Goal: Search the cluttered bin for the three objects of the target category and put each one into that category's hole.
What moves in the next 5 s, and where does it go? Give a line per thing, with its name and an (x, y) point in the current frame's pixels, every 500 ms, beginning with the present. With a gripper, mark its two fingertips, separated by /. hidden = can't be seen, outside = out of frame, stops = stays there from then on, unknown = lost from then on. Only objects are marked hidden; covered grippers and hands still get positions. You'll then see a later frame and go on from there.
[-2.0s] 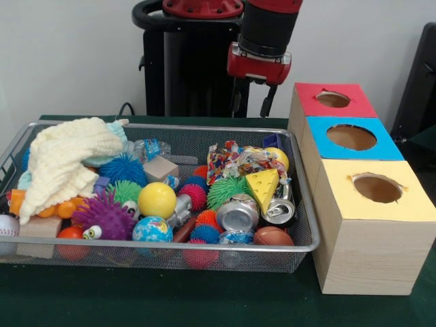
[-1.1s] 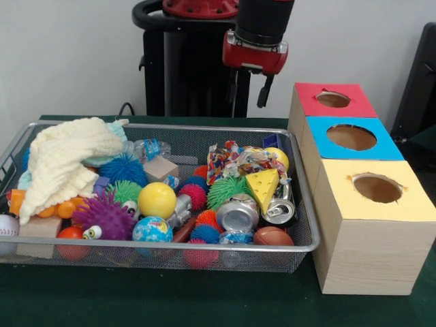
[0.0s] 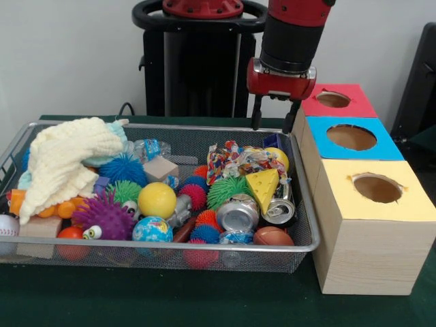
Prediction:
crumpled polka-dot wrapper: (242, 162) (242, 162) (240, 163) (236, 166) (228, 168) (201, 199) (189, 218) (186, 223) stops
yellow toy cheese wedge: (263, 188) (263, 188) (260, 187) (258, 187) (253, 187) (217, 221) (199, 241) (196, 246) stops
yellow ball: (273, 162) (273, 162) (268, 165) (264, 168) (266, 169) (270, 165) (267, 165) stops
yellow smiley ball: (157, 201) (157, 201) (157, 201) (157, 201) (157, 201) (146, 200) (147, 200) (153, 200) stops
green spiky ball: (230, 195) (230, 195) (228, 196) (227, 198) (222, 200) (219, 194) (227, 191) (234, 191) stops
gripper: (277, 129)/(254, 127) (275, 149)/(252, 147) (273, 169)/(250, 167) (265, 183)/(243, 182) (258, 184)/(236, 183) (221, 195)/(196, 194) (172, 233)/(143, 231) (167, 247)/(135, 244) (179, 239)/(148, 237) (215, 201)/(188, 200) (252, 174)/(228, 175)

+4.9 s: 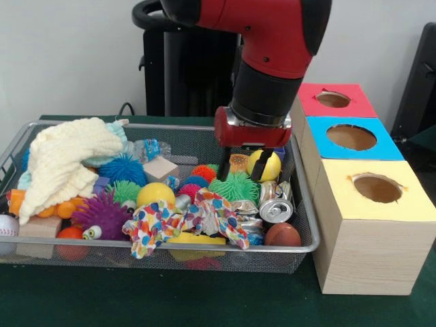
purple plastic block: (275, 149) (275, 149) hidden hidden hidden (263, 150) stops
yellow ball: (264, 166) (264, 166) (257, 169) (252, 174) (238, 174) (220, 185) (228, 186) stops
yellow smiley ball: (155, 200) (155, 200) (155, 200) (155, 200) (155, 200) (133, 195) (76, 215) (67, 219) stops
green spiky ball: (234, 191) (234, 191) (232, 192) (232, 192) (223, 193) (185, 192) (197, 192) stops
toy hamburger: (236, 167) (235, 167) (227, 164) (222, 163) (220, 162) (229, 165) stops
gripper: (244, 181)/(220, 181) (260, 171)/(238, 172) (260, 182)/(239, 184) (256, 196)/(236, 197) (240, 195)/(219, 195) (185, 196)/(161, 194) (153, 217)/(127, 215) (166, 195)/(140, 193) (201, 157)/(177, 155) (223, 134)/(199, 133) (244, 144)/(221, 144)

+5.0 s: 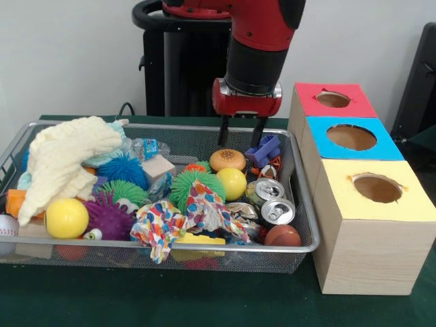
plush tiger toy: (267, 169) (267, 169) (267, 169) (266, 170) (264, 170) (264, 170) (263, 171) (262, 171) (263, 168) (267, 146) (289, 134)
purple plastic block: (263, 150) (263, 150) (263, 150) (265, 151) (266, 151) (265, 153) (264, 157) (264, 159) (265, 154) (273, 133) (298, 114)
gripper: (245, 145)/(222, 145) (272, 142)/(250, 143) (284, 146)/(263, 147) (274, 159)/(253, 159) (267, 165)/(248, 165) (267, 168)/(248, 167) (265, 180)/(245, 179) (260, 181)/(251, 180) (258, 180)/(252, 180) (264, 156)/(257, 156) (285, 140)/(277, 140)

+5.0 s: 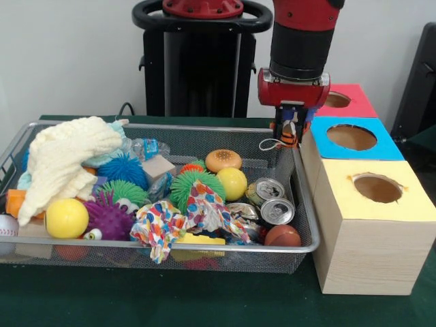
plush tiger toy: (289, 134) (298, 140) (306, 140) (300, 161) (277, 176) (269, 180) (253, 181) (210, 175) (174, 156) (154, 104) (135, 101)
purple plastic block: (298, 114) (307, 115) (315, 115) (307, 136) (284, 151) (275, 153) (254, 152) (213, 146) (180, 132) (167, 86) (149, 83)
gripper: (286, 141)/(278, 141) (296, 147)/(287, 147) (308, 145)/(299, 145) (298, 173)/(290, 174) (274, 185)/(266, 186) (266, 191)/(257, 191) (258, 192)/(249, 191) (213, 184)/(204, 182) (169, 173)/(159, 171) (154, 108)/(143, 103) (125, 105)/(115, 100)

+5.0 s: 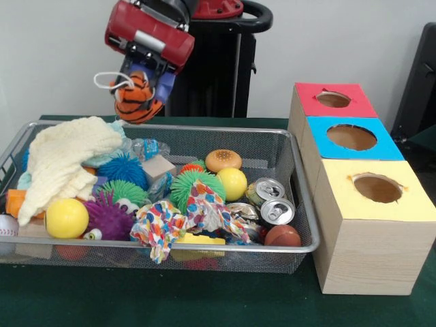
plush tiger toy: (137, 99) (120, 120) (125, 129) (128, 137) (132, 144) (146, 145) (148, 164) (146, 172) (146, 172) (151, 170) (159, 166)
purple plastic block: (151, 81) (133, 101) (137, 110) (141, 117) (145, 124) (164, 124) (191, 142) (198, 151) stops
gripper: (134, 97)/(123, 92) (111, 124)/(101, 120) (116, 134)/(107, 130) (120, 141)/(111, 137) (125, 150)/(116, 147) (140, 151)/(132, 148) (158, 149)/(134, 140) (155, 149)/(131, 139) (146, 154)/(122, 145) (149, 164)/(126, 159) (172, 160)/(150, 158)

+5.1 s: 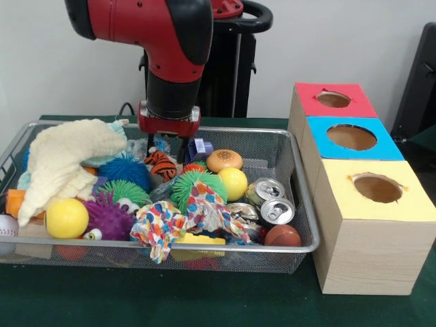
plush tiger toy: (161, 166) (172, 170) (188, 172) (197, 178) (211, 179) (238, 179) (247, 171) (258, 144) (268, 105) (271, 76) (268, 72)
green spiky ball: (199, 192) (204, 193) (206, 194) (208, 195) (210, 194) (210, 191) stops
gripper: (174, 160)/(152, 159) (182, 165)/(159, 165) (193, 165)/(169, 166) (203, 167)/(178, 169) (194, 168)/(194, 168) (223, 171)/(223, 171) (229, 166)/(229, 166) (237, 141)/(237, 141) (248, 102)/(248, 102) (255, 71)/(255, 71) (252, 63)/(252, 63)

